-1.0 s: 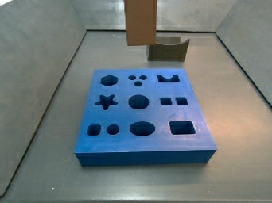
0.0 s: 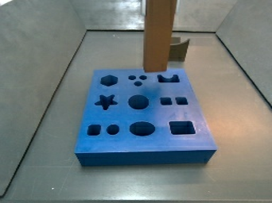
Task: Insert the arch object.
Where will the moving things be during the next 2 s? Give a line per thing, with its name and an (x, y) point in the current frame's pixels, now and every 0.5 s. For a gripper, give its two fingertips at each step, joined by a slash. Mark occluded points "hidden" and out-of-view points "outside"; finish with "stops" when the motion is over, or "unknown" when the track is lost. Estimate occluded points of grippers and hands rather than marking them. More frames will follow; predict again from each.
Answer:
brown arch block: (158, 31) (166, 40) (171, 49) (171, 57) (172, 66)
robot gripper: (144, 14)/(176, 12) (153, 26)/(184, 25) (158, 36)/(189, 36) (159, 46)/(188, 45) (160, 55)/(188, 55)

